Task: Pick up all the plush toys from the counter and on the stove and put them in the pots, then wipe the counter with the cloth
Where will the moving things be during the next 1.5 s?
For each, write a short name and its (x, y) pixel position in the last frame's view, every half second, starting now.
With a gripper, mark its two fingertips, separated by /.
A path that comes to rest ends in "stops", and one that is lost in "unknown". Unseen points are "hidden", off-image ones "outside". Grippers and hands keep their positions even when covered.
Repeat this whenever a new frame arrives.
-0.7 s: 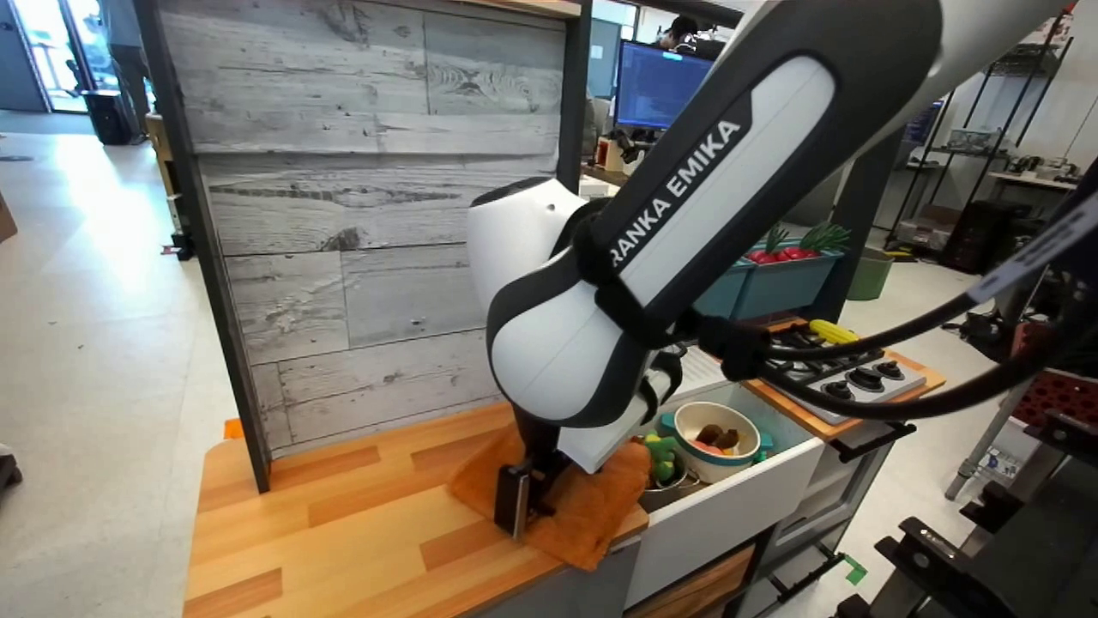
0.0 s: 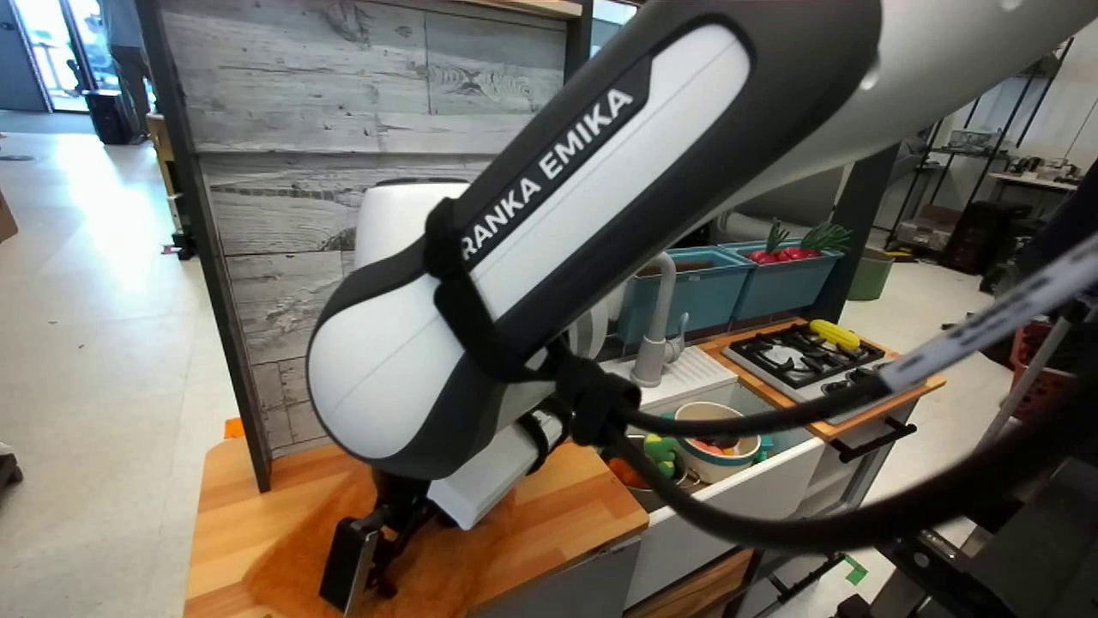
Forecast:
orange cloth: (364, 563) (464, 516) (547, 512) (484, 524)
gripper: (452, 537)/(385, 605) (518, 513)/(459, 563) (596, 515)/(543, 563) (504, 453)/(448, 516)

